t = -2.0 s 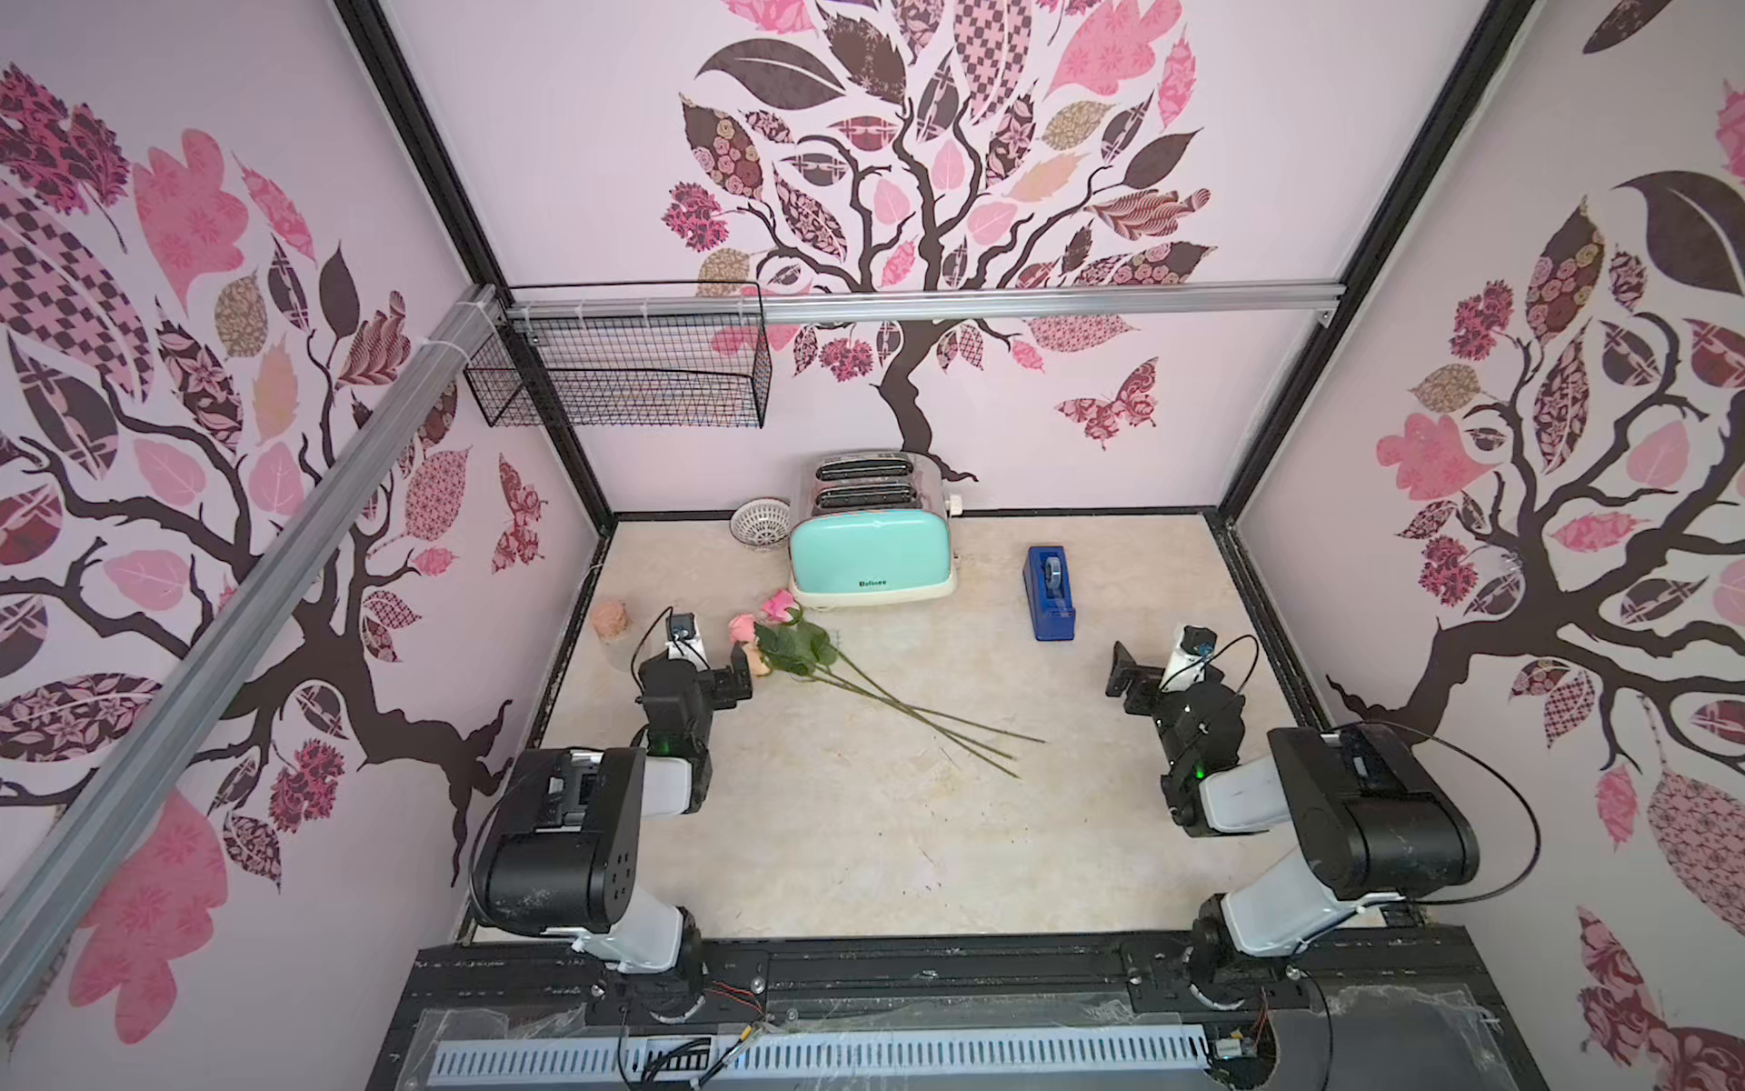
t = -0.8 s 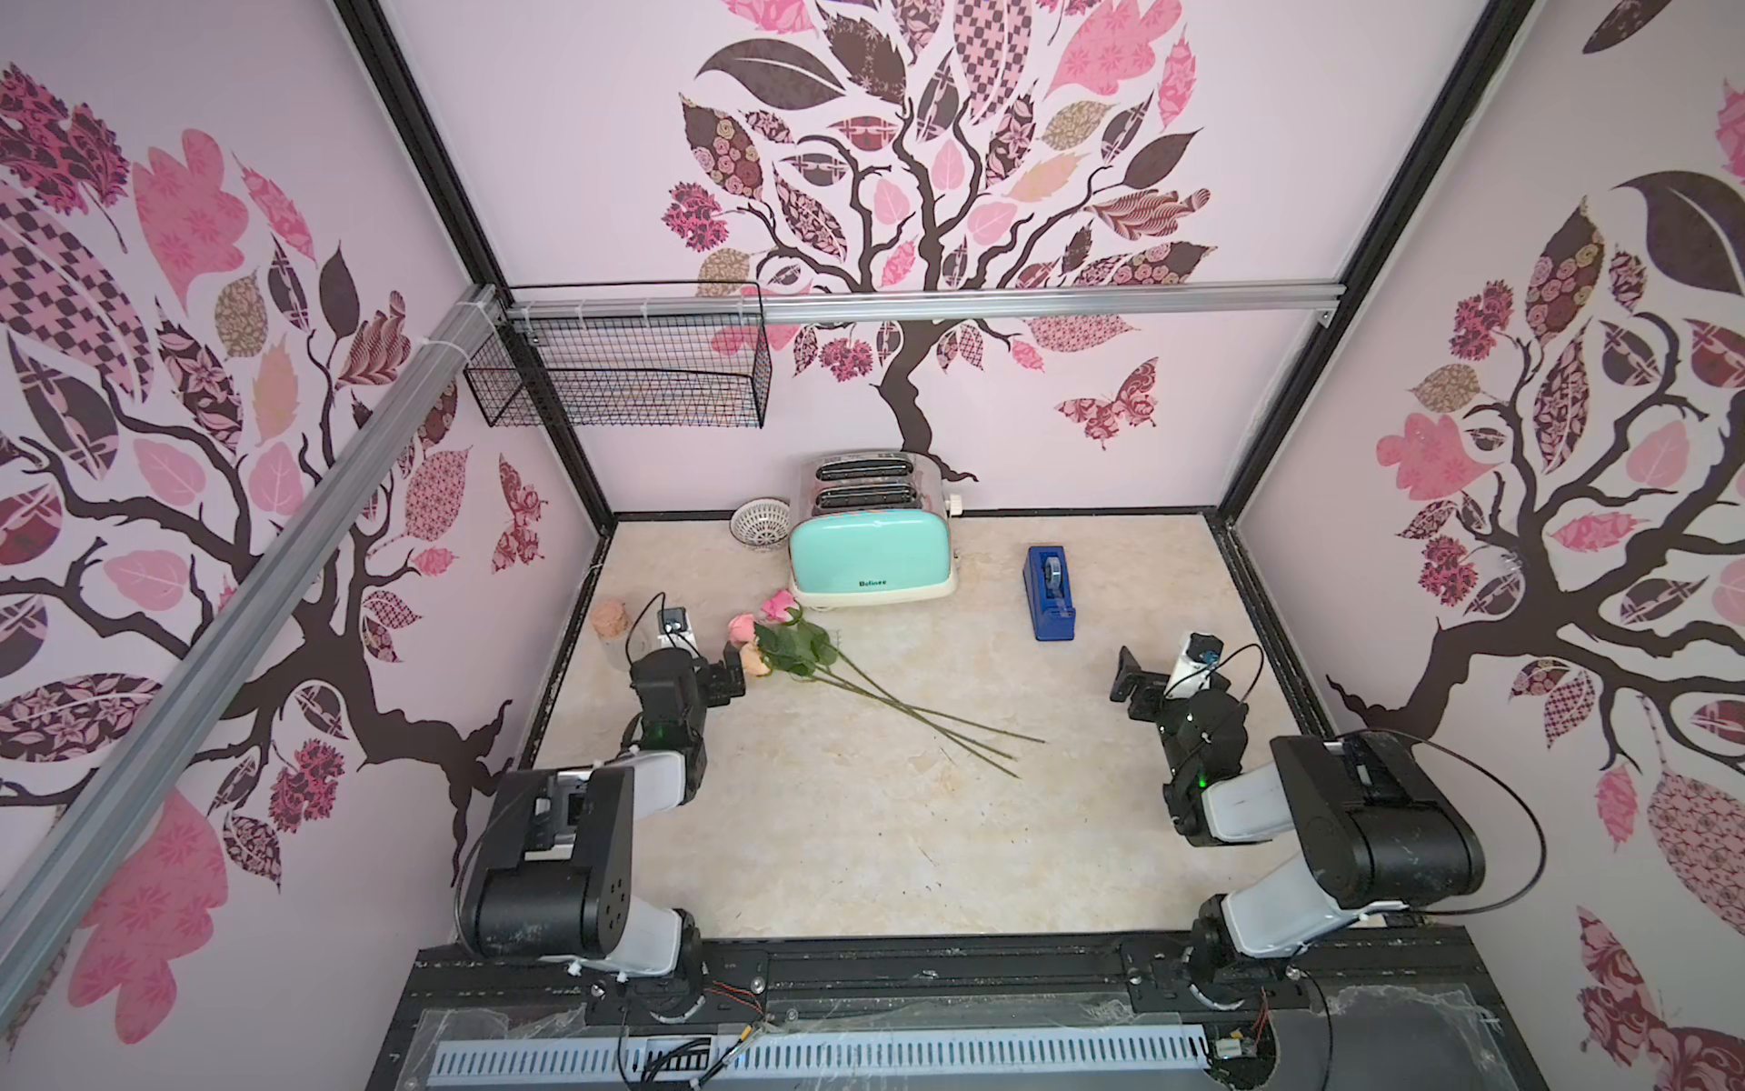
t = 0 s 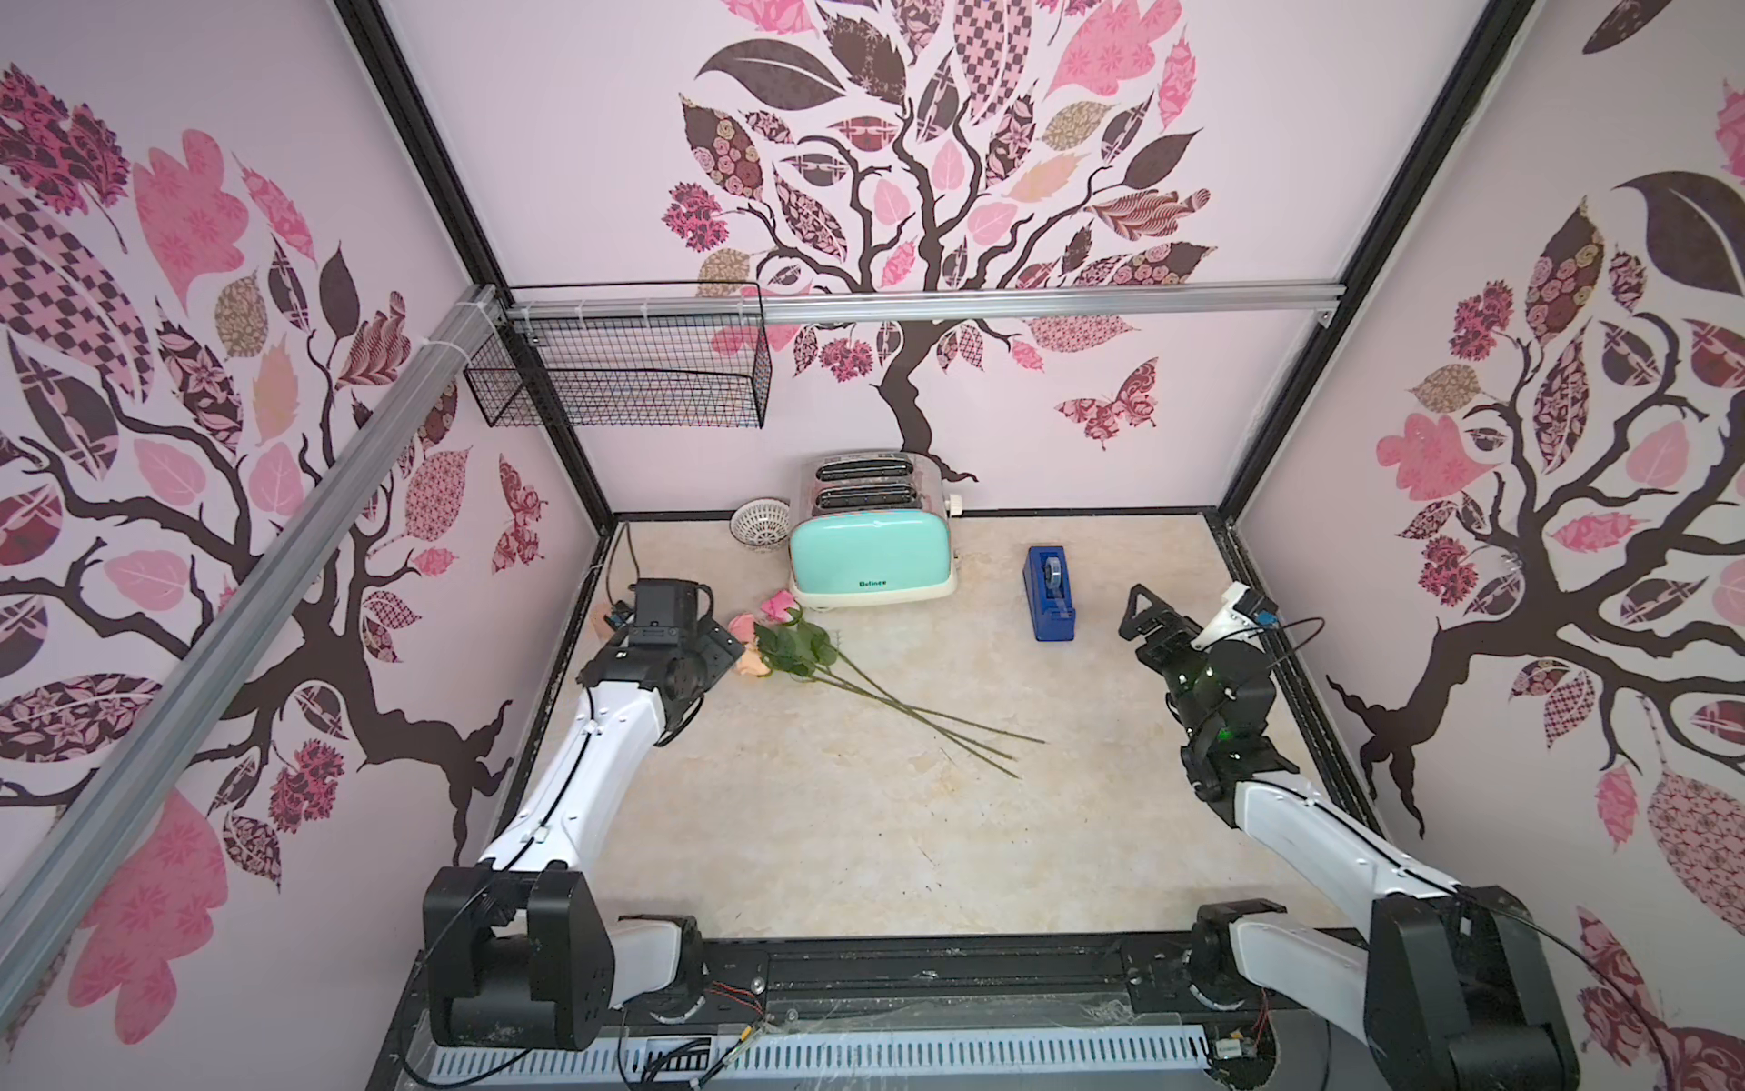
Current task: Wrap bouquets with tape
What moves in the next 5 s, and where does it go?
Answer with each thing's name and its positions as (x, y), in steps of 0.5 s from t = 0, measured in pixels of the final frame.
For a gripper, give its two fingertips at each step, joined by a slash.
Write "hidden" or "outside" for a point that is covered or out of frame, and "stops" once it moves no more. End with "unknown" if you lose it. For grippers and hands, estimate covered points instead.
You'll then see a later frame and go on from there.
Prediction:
bouquet of pink roses: (856, 679) (856, 679) (856, 679) (856, 679) (856, 680) (854, 682) (842, 685) (815, 696) (815, 675) (823, 664) (831, 660)
robot's left gripper: (678, 694)/(722, 646) (789, 735)/(829, 701) (834, 718)/(868, 691) (841, 706)/(874, 682) (844, 707)/(875, 682) (849, 699)/(861, 689) (853, 697)/(853, 697) (820, 704)/(820, 704) (818, 675)/(818, 675) (830, 664)/(830, 664) (836, 661)/(836, 661)
robot's right gripper: (1136, 588)/(1181, 619) (1089, 611)/(1140, 636) (1084, 614)/(1136, 636) (1078, 616)/(1126, 638) (1074, 617)/(1121, 639) (1074, 617)/(1120, 639) (1075, 617)/(1122, 639) (1067, 619)/(1113, 637) (991, 625)/(1035, 626) (907, 685)/(934, 688) (856, 702)/(872, 706)

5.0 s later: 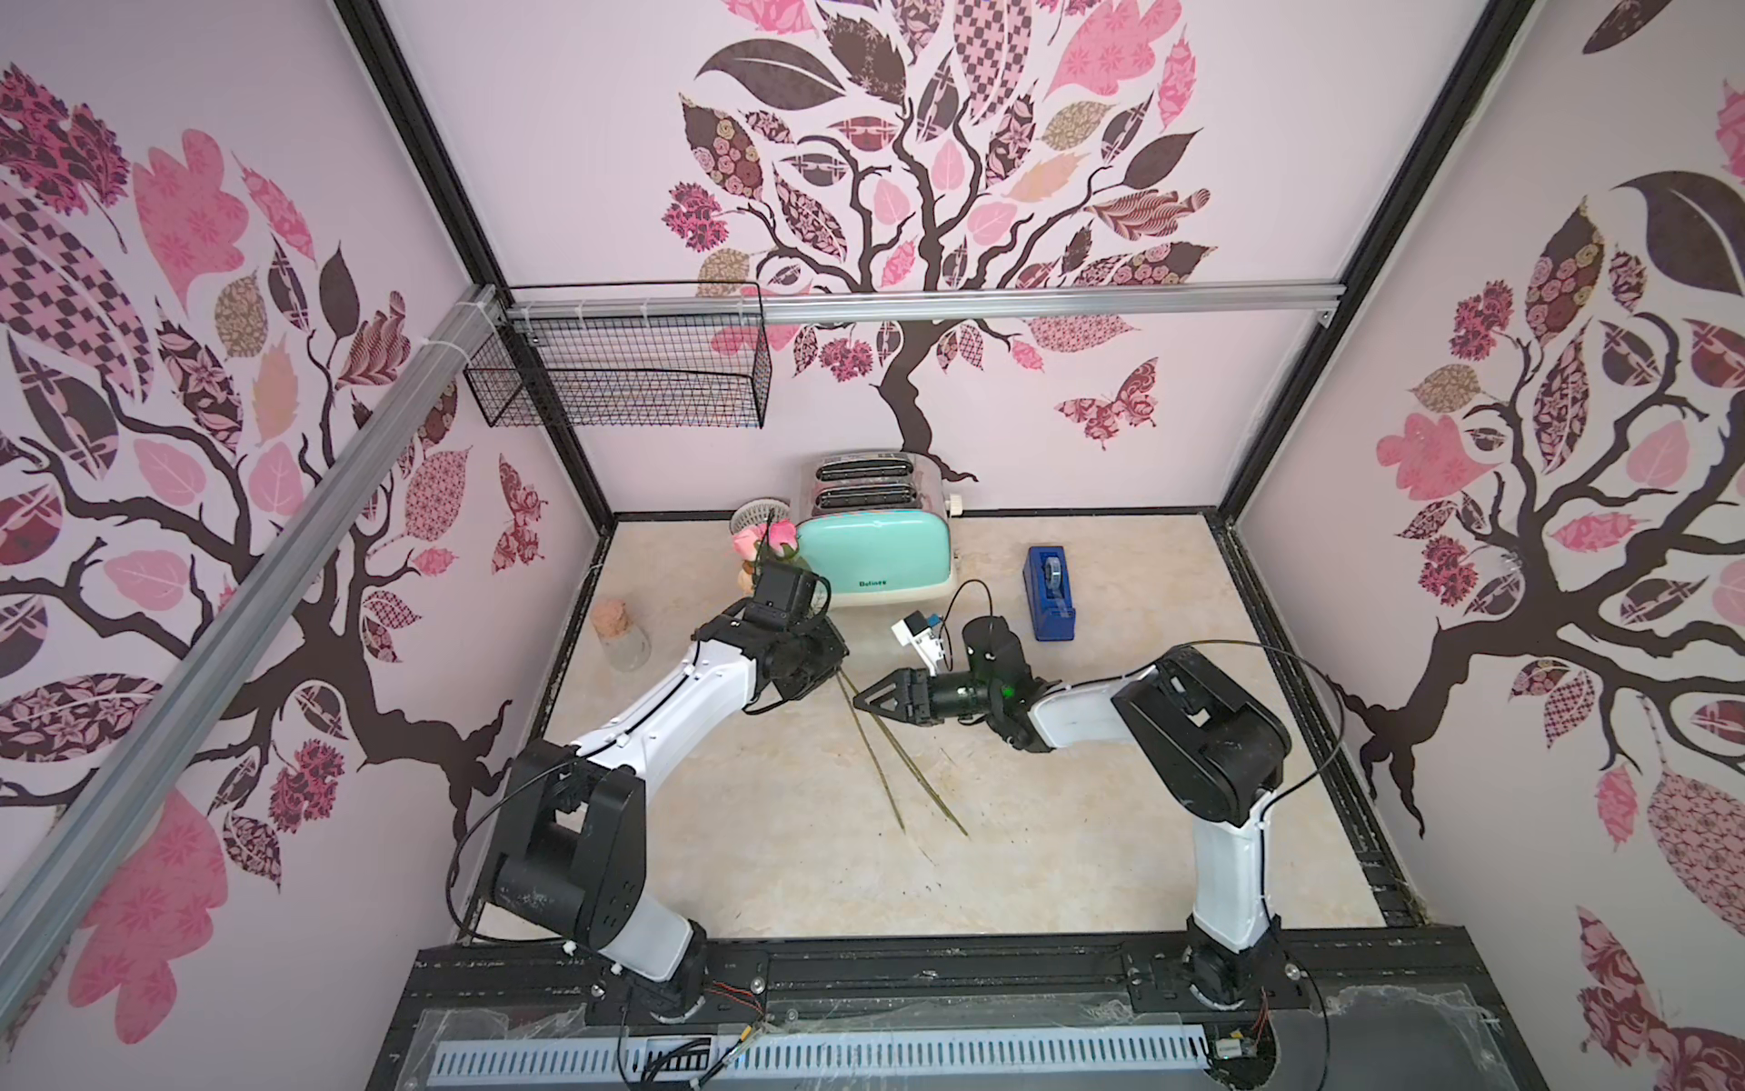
robot's right gripper: (854, 703)/(870, 708) (839, 718)/(847, 724) (838, 721)/(841, 724) (841, 723)/(842, 723) (848, 723)/(849, 723) (851, 720)/(852, 720) (853, 726)/(854, 726) (853, 706)/(884, 700) (923, 664)/(968, 666) (995, 599)/(1056, 607) (1040, 574)/(1095, 582)

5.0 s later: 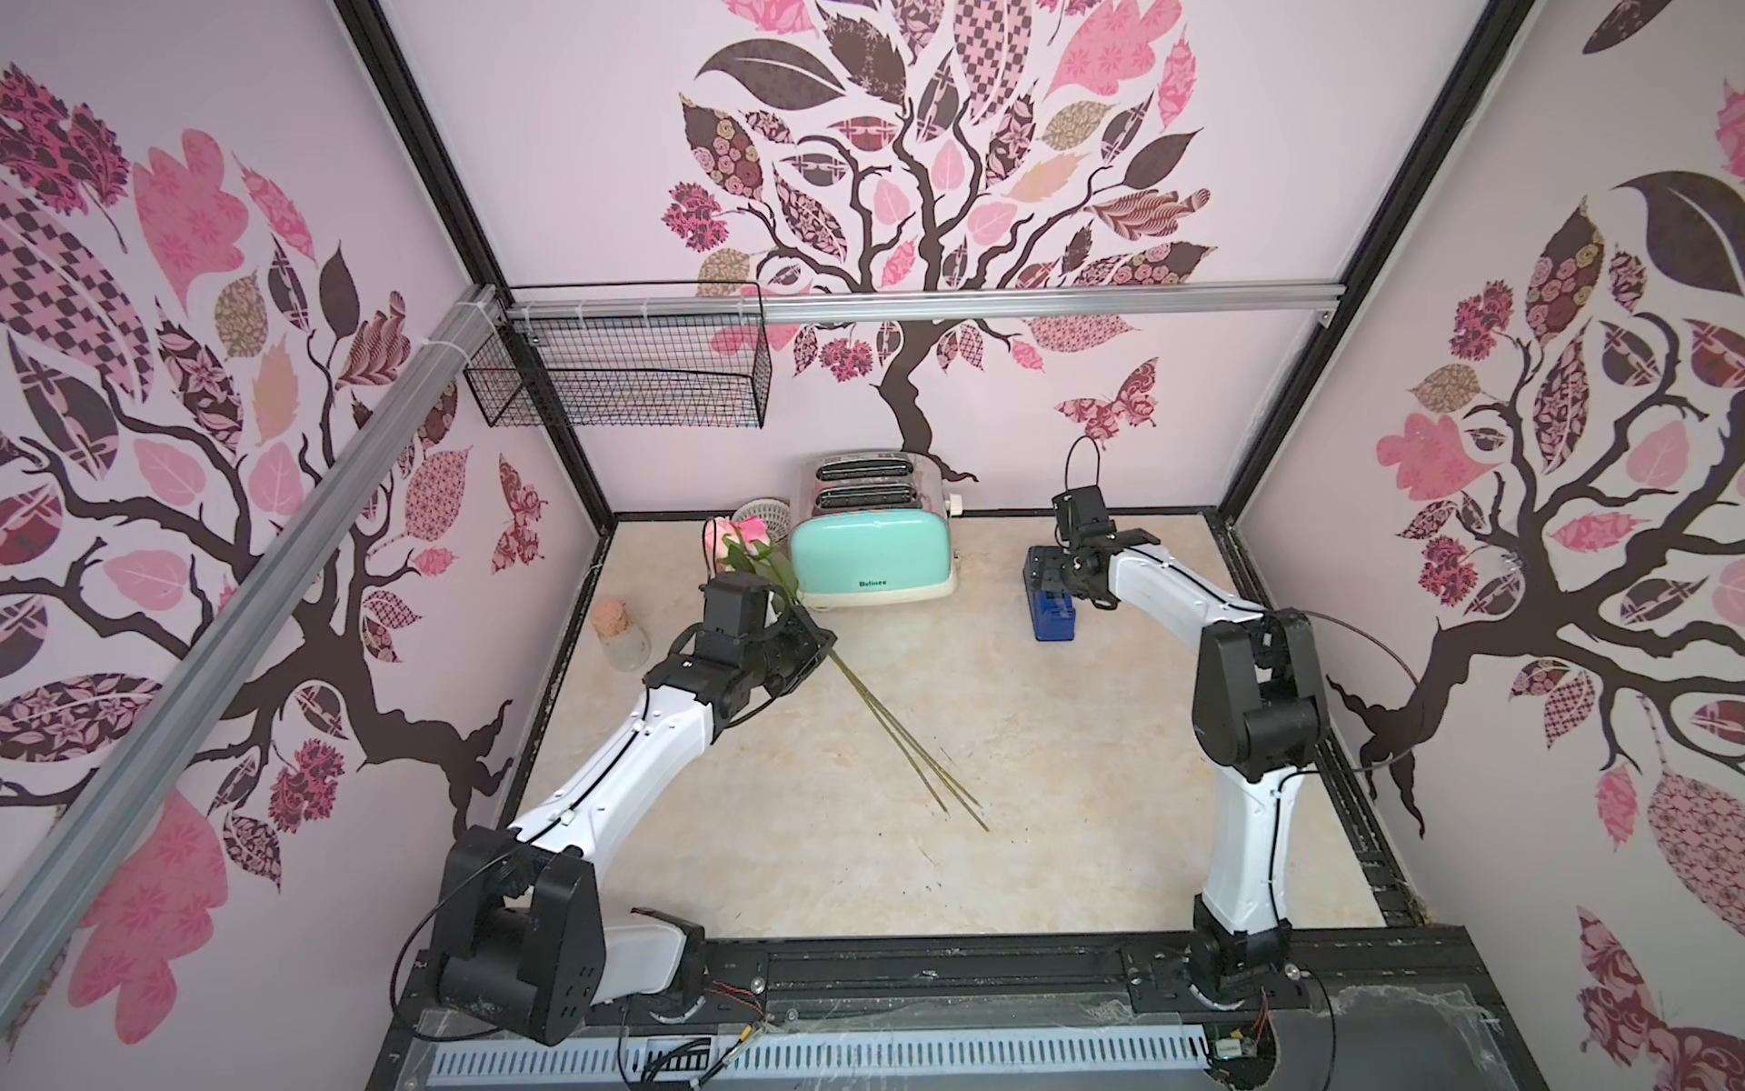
blue tape dispenser: (1050, 592) (1050, 592) (1014, 625) (998, 631) stops
robot's left gripper: (832, 639)/(832, 639) (826, 641)/(826, 641) (820, 657)/(820, 657) (842, 673)/(842, 673) stops
robot's right gripper: (1040, 574)/(1095, 582) (1030, 590)/(1066, 595) (993, 622)/(1030, 628) (969, 633)/(1005, 643) (961, 646)/(1015, 663) (985, 667)/(1005, 689) (983, 650)/(989, 673) (982, 658)/(987, 679) (978, 654)/(982, 668) stops

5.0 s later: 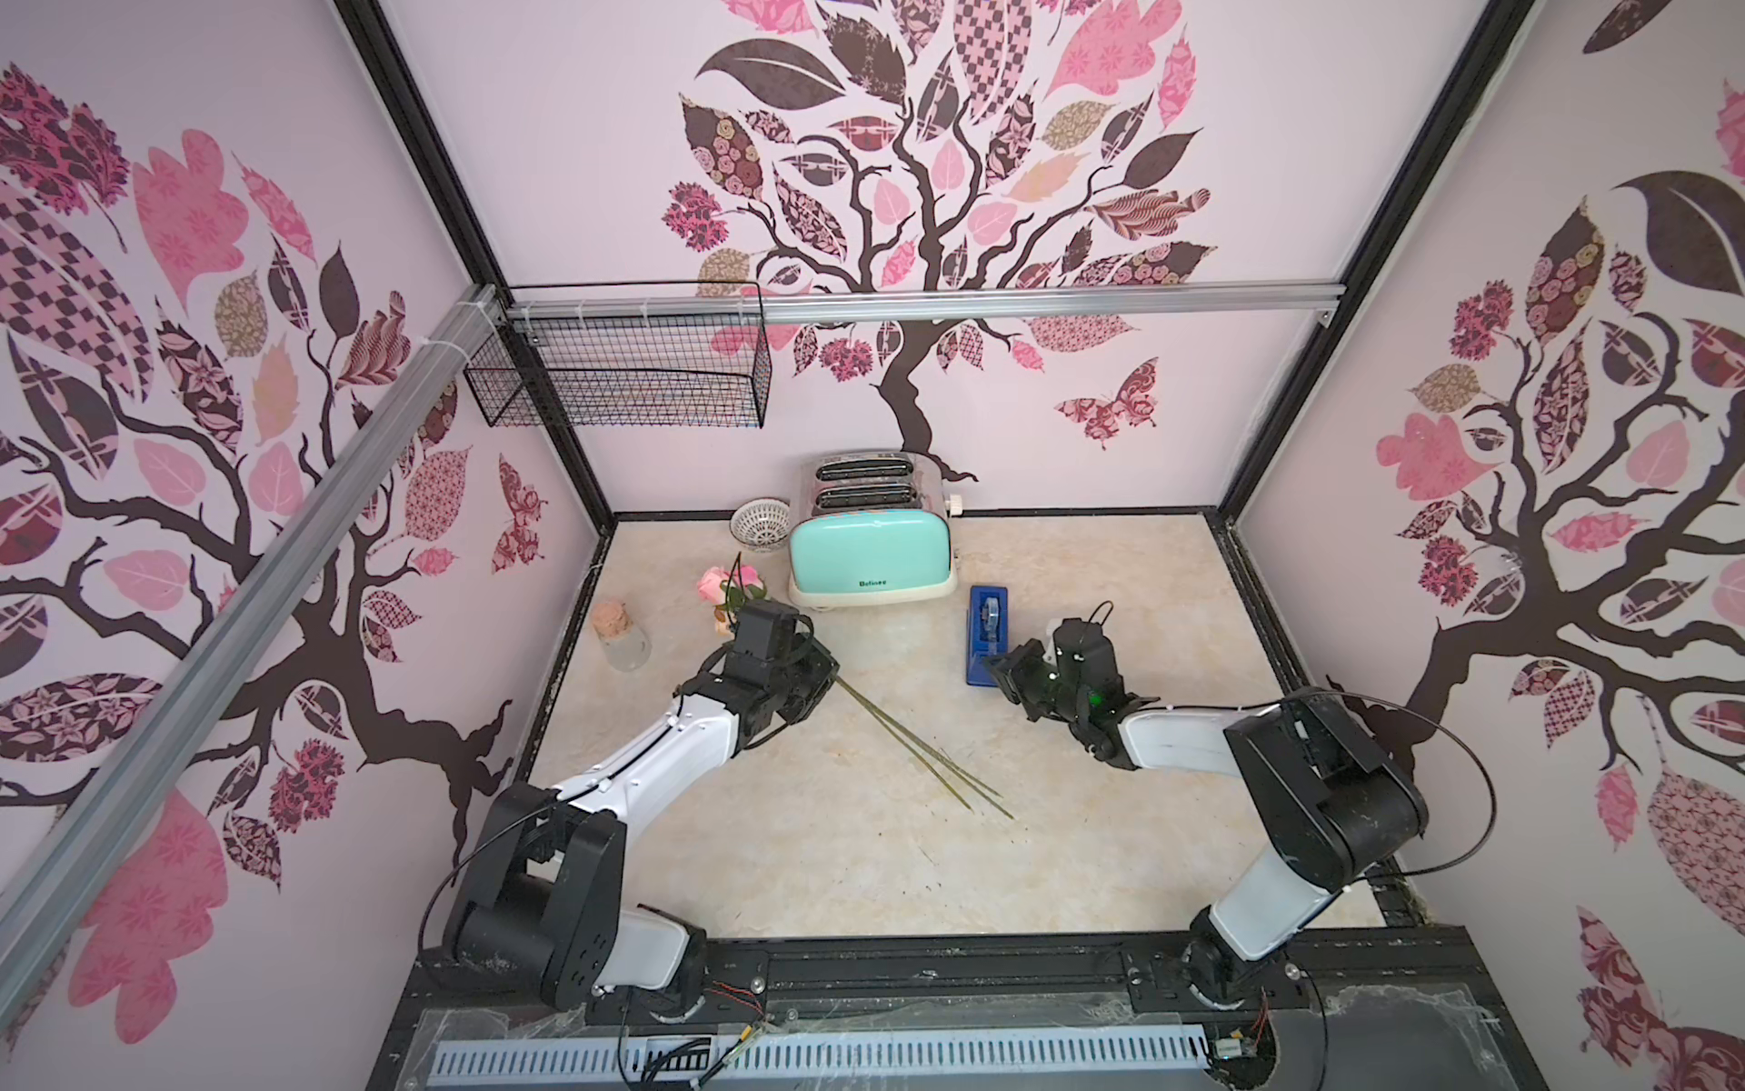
bouquet of pink roses: (823, 671) (825, 671) (828, 669) (833, 666) (848, 657) (870, 649) (878, 649) (902, 645) (921, 646) stops
robot's left gripper: (835, 668)/(835, 668) (836, 670)/(836, 670) (837, 670)/(837, 670) (838, 670)/(838, 670) (856, 654)/(856, 654) (872, 648)/(872, 648) (878, 648)/(878, 648) (912, 648)/(912, 648) (926, 645)/(926, 645) stops
robot's right gripper: (985, 659)/(985, 661) (980, 647)/(980, 648) (974, 644)/(975, 645) (966, 629)/(967, 630) (965, 626)/(966, 627) (968, 633)/(969, 634) (966, 650)/(967, 651) (957, 665)/(958, 665) (955, 665)/(956, 665) (958, 674)/(960, 675) (952, 684)/(972, 688)

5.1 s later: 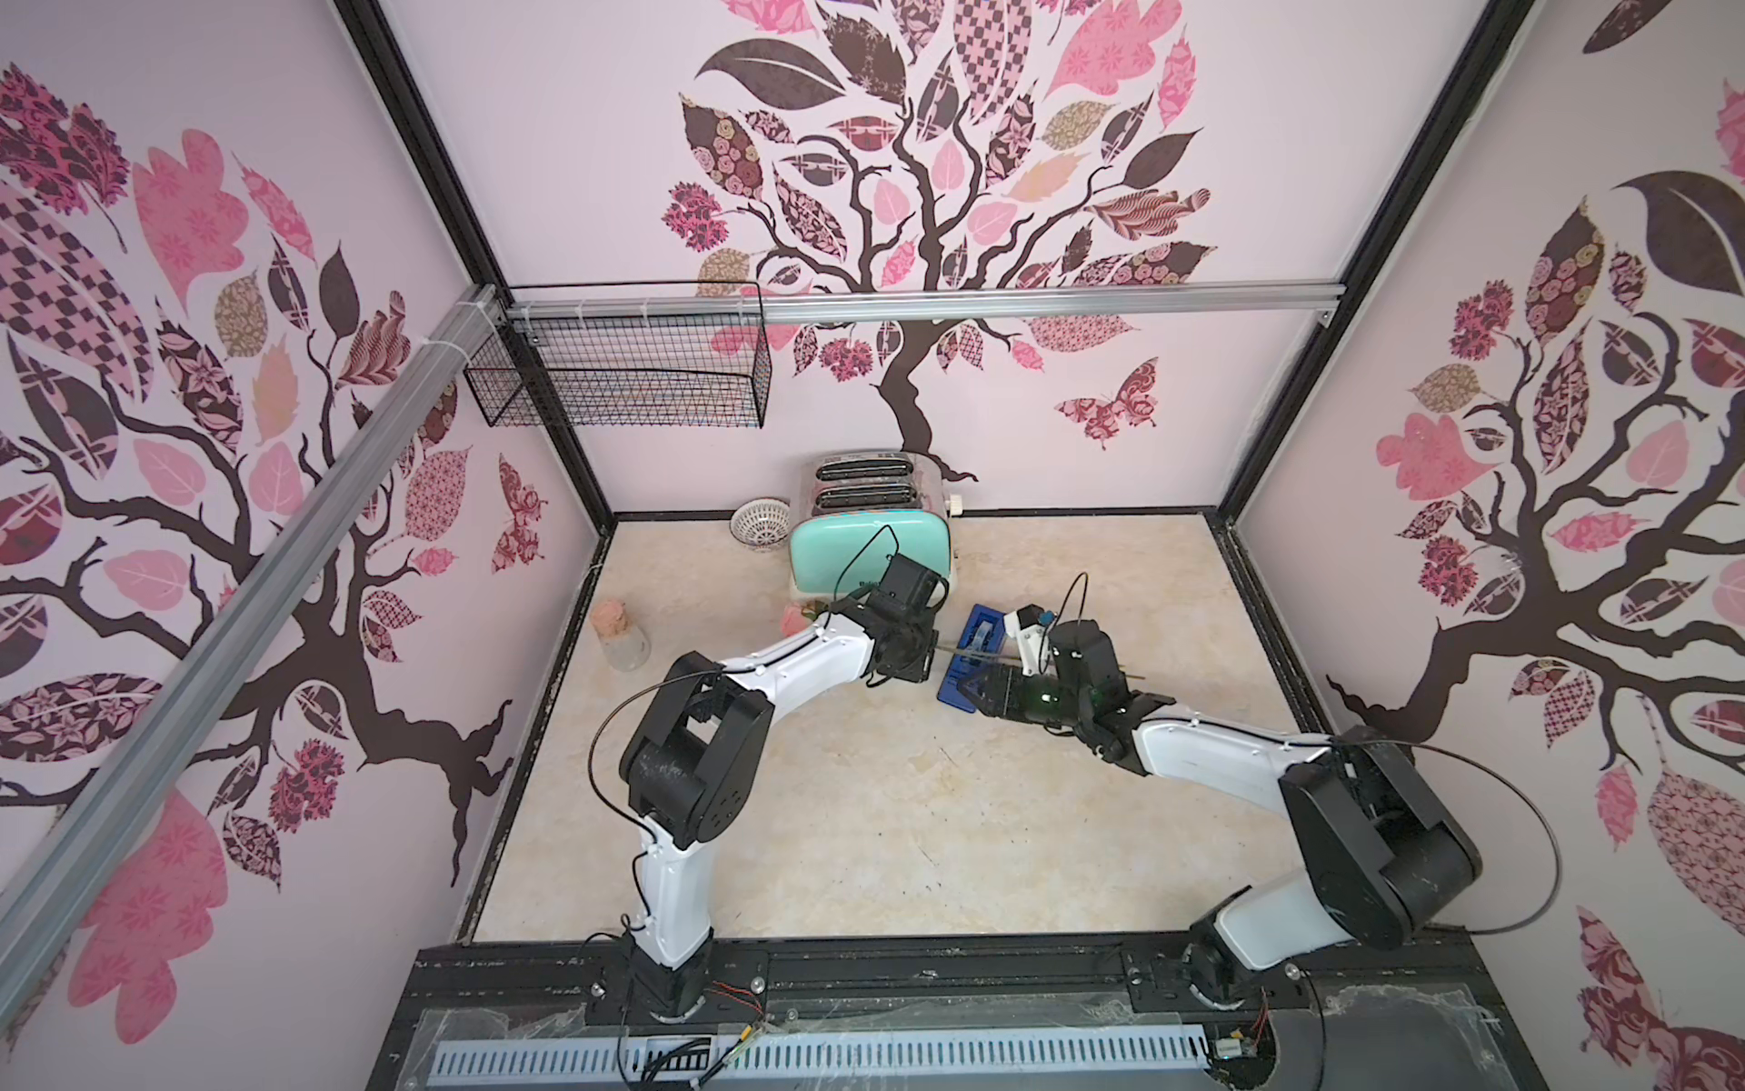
robot's left gripper: (926, 645)/(926, 645) (924, 644)/(924, 644) (923, 643)/(923, 643) (923, 643)/(923, 643) (922, 642)/(922, 642) (921, 640)/(921, 640) (922, 638)/(922, 638) (923, 637)/(923, 637) (922, 637)/(922, 637) (921, 638)/(922, 635) (897, 631)/(904, 605)
robot's right gripper: (956, 685)/(977, 690) (981, 654)/(1001, 652) (966, 649)/(982, 637) (953, 649)/(965, 633) (960, 653)/(970, 639) stops

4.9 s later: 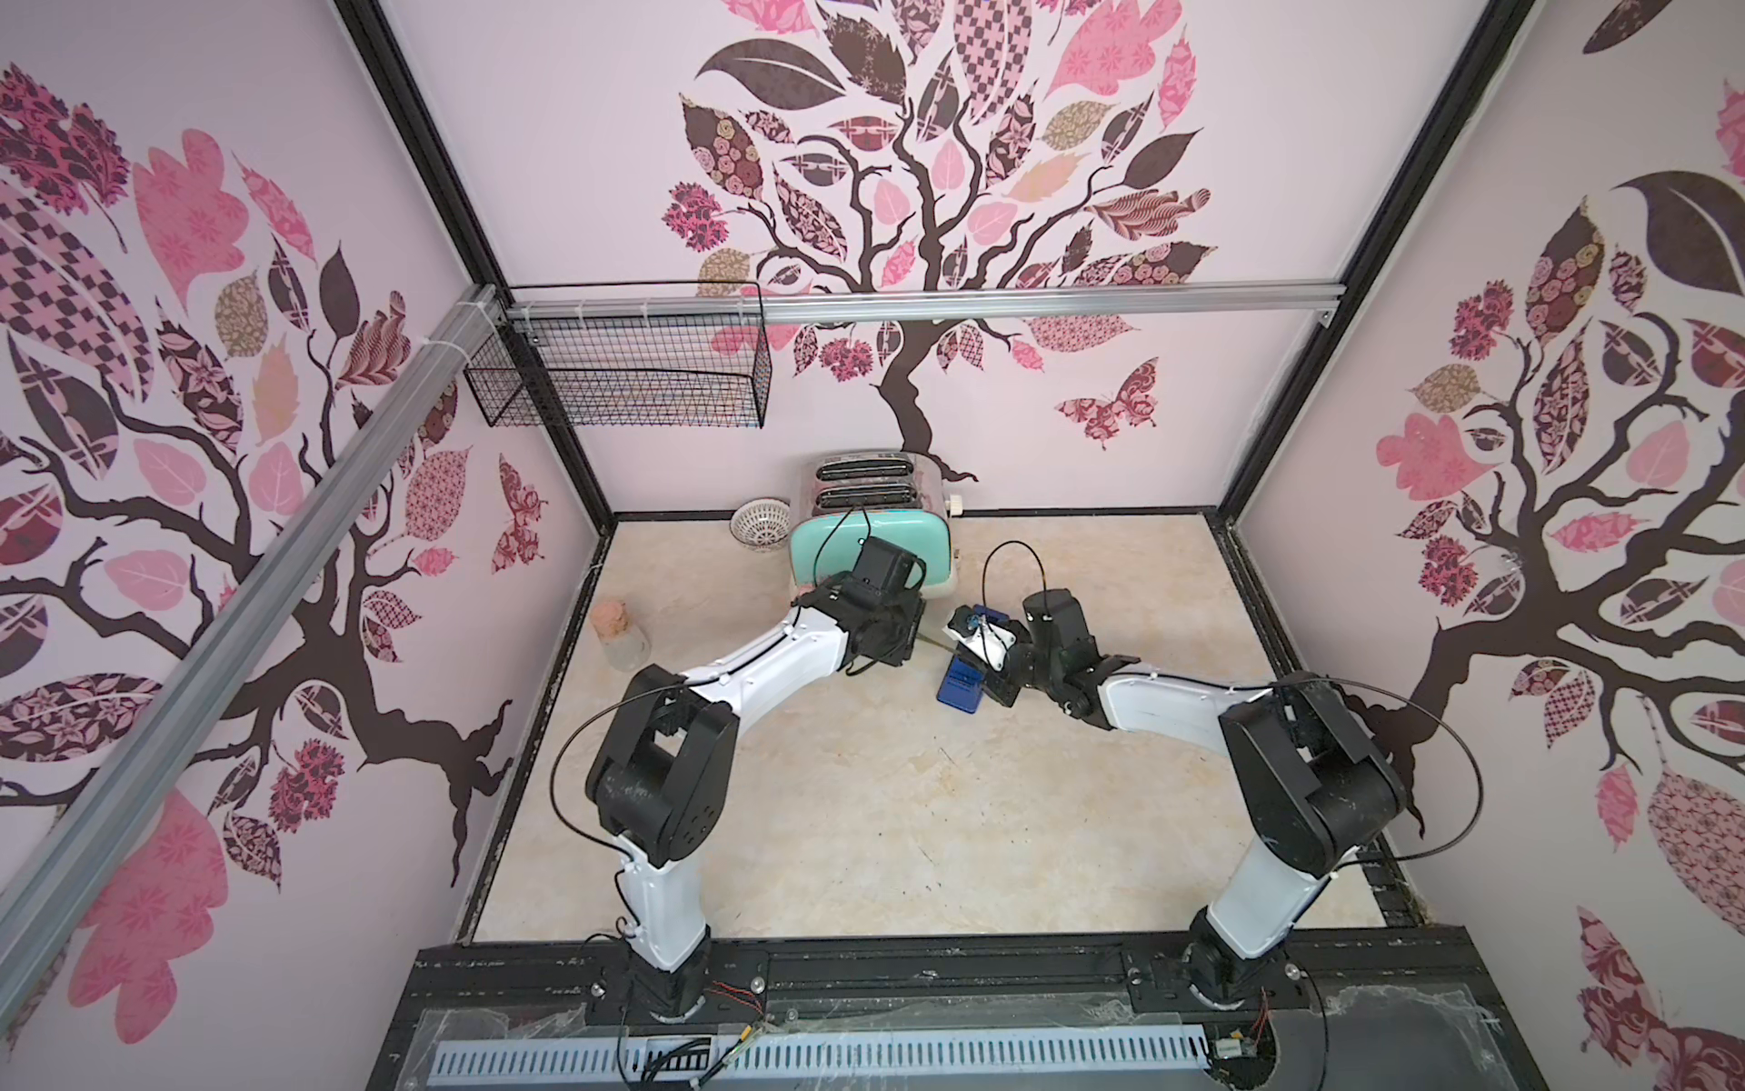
bouquet of pink roses: (919, 636) (922, 619) (922, 595) (922, 592) (934, 609) (941, 617) (946, 608) (948, 613) (945, 625) (941, 625) (925, 625)
robot's left gripper: (907, 634)/(914, 610) (871, 632)/(880, 606) (869, 641)/(878, 615) (869, 637)/(878, 612) (915, 637)/(922, 617) (945, 618)/(952, 598) (958, 599)/(959, 596) (958, 601)/(958, 601) (948, 617)/(948, 617) (945, 616)/(945, 616) (931, 618)/(931, 618)
robot's right gripper: (961, 656)/(962, 653) (972, 636)/(973, 633) (982, 612)/(984, 609) (985, 611)/(986, 608) (987, 618)/(989, 615) (987, 619)/(989, 616) (989, 620)/(990, 617) (985, 615)/(1013, 586) (1006, 603)/(1039, 600) (999, 620)/(1032, 643) (969, 601)/(1000, 636)

